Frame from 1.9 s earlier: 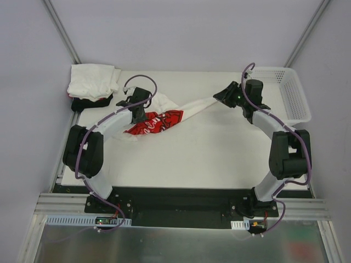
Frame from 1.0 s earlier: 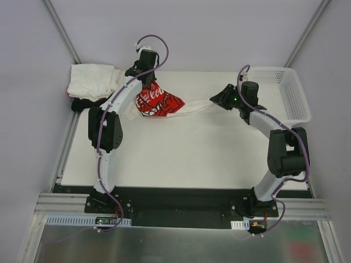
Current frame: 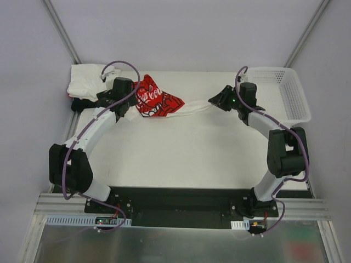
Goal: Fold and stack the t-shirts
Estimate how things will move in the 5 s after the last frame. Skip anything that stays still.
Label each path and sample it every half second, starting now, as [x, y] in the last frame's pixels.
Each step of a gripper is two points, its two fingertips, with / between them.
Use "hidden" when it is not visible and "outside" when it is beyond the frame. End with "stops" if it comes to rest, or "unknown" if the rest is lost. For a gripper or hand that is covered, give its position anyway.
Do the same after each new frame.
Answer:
white t-shirt with red print: [156, 102] [156, 102] [156, 102] [156, 102] [156, 102] [156, 102] [156, 102] [156, 102] [157, 102] [156, 98] [153, 94]
robot's left gripper: [110, 107]/[129, 100] [120, 116]/[135, 108] [123, 115]/[138, 107] [120, 117]/[134, 110] [121, 115]/[135, 109] [123, 116]/[137, 112] [124, 117]/[136, 115] [129, 117]/[134, 116] [133, 115]/[133, 115] [137, 75]/[137, 75] [122, 58]/[122, 57]
robot's right gripper: [209, 100]/[211, 102] [212, 102]/[214, 103] [214, 100]/[216, 102] [217, 99]/[219, 101] [217, 99]/[219, 101] [217, 98]/[219, 100] [221, 97]/[223, 99] [225, 95]/[226, 97] [228, 94]/[230, 96] [208, 105]/[210, 107] [182, 114]/[185, 115]

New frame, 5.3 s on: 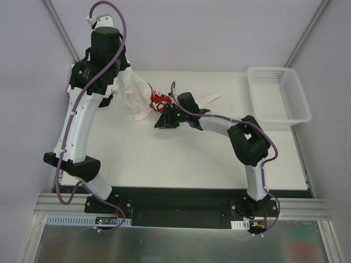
white t-shirt with red print: [152, 96] [151, 97] [152, 102] [148, 104] [147, 104] [147, 104] [146, 105] [155, 104] [176, 103] [171, 111] [170, 116]
robot's left gripper: [120, 59]/[120, 59] [117, 61]/[118, 61] [110, 71]/[111, 71] [113, 72]/[113, 72] [114, 71]/[114, 71] [114, 70]/[115, 70] [114, 70]/[114, 70] [114, 77]/[115, 77] [109, 80]/[110, 80] [86, 82]/[87, 81] [97, 78]/[97, 77]
robot's right gripper: [156, 126]/[160, 126] [156, 115]/[160, 116] [197, 75]/[202, 76] [189, 104]/[194, 106] [181, 104]/[186, 106] [177, 107]/[182, 109] [177, 108]/[177, 108] [190, 108]/[190, 108] [235, 76]/[235, 76] [243, 97]/[243, 97] [239, 100]/[239, 100]

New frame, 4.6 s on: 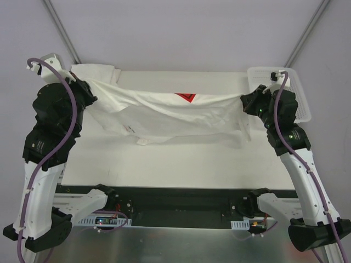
white t-shirt with red print: [167, 113] [171, 117] [178, 118] [186, 119] stops
robot's left gripper: [87, 81]/[87, 81] [102, 79]/[102, 79] [121, 81]/[121, 81] [139, 91]/[140, 91] [146, 94]/[149, 93] [143, 87]/[149, 86] [142, 102]/[148, 101] [141, 104]/[148, 103] stops
robot's right gripper: [243, 97]/[243, 97] [236, 100]/[236, 100] [220, 100]/[220, 100] [224, 95]/[224, 95] [225, 86]/[228, 87] [217, 114]/[220, 115] [216, 115]/[220, 117] [213, 127]/[217, 130] [212, 126]/[214, 127] stops

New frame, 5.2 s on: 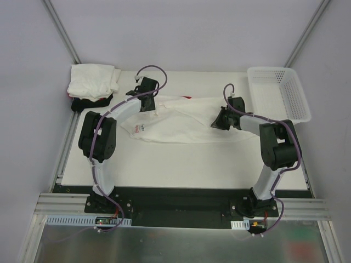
white t-shirt with red print: [186, 120] [186, 120] [186, 120] [186, 120] [186, 120] [186, 120] [185, 119] [178, 115] [172, 113] [167, 117] [167, 114]
robot's left gripper: [144, 109]/[150, 108] [148, 116]/[154, 116] [149, 113]/[155, 113] [148, 114]/[153, 115] [145, 114]/[150, 114] [147, 113]/[148, 113] [143, 98]/[144, 98] [134, 75]/[134, 75] [118, 67]/[118, 66] [87, 82]/[88, 82] [84, 91]/[84, 91]
robot's right gripper: [212, 125]/[212, 125] [212, 124]/[212, 124] [213, 123]/[213, 123] [214, 122]/[214, 122] [214, 123]/[214, 123] [215, 121]/[215, 121] [215, 121]/[215, 121] [220, 110]/[220, 110] [234, 94]/[234, 94] [249, 93]/[249, 93] [268, 91]/[268, 91]

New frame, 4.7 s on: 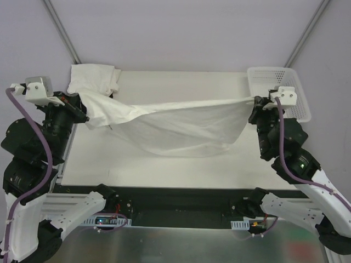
white t-shirt with red print: [170, 124] [165, 107] [161, 95] [162, 102] [165, 106] [171, 102] [163, 73] [168, 76] [173, 81] [170, 82] [166, 93]
robot's left gripper: [84, 90]/[85, 90] [82, 80]/[82, 80] [34, 37]/[35, 37] [27, 39]/[27, 39] [24, 39]/[24, 40] [90, 10]/[90, 10] [88, 11]/[88, 12] [89, 19]/[90, 19] [86, 13]/[87, 13] [36, 6]/[37, 6] outside
robot's right gripper: [257, 96]/[257, 96] [264, 76]/[264, 76] [297, 15]/[297, 15] [302, 25]/[302, 25] [318, 28]/[318, 28] [269, 18]/[269, 18] [262, 28]/[262, 28] [272, 34]/[272, 34] [280, 39]/[280, 39] [304, 15]/[304, 15] outside

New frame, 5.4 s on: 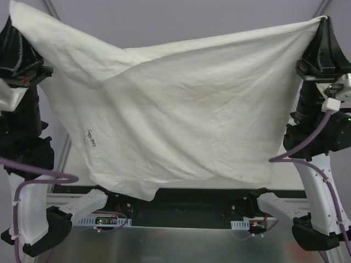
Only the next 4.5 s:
white t-shirt with red print: [167, 106] [166, 115] [165, 124] [165, 124] [165, 124] [165, 124] [165, 124] [165, 124] [165, 124] [164, 127]
robot's left gripper: [20, 3]/[21, 3] [103, 36]/[104, 36] [105, 54]/[119, 54] [99, 66]/[123, 64] [128, 110]/[149, 108] [137, 139]/[156, 137] [144, 125]/[163, 123] [158, 115]/[175, 114] [160, 122]/[178, 122] [160, 130]/[177, 130]
robot's right gripper: [324, 15]/[324, 15] [255, 42]/[255, 42] [245, 57]/[248, 57] [244, 62]/[248, 62] [219, 101]/[222, 102] [213, 116]/[216, 117] [209, 96]/[211, 97] [212, 99]/[214, 100] [208, 100]/[209, 103] [207, 105]/[209, 108]

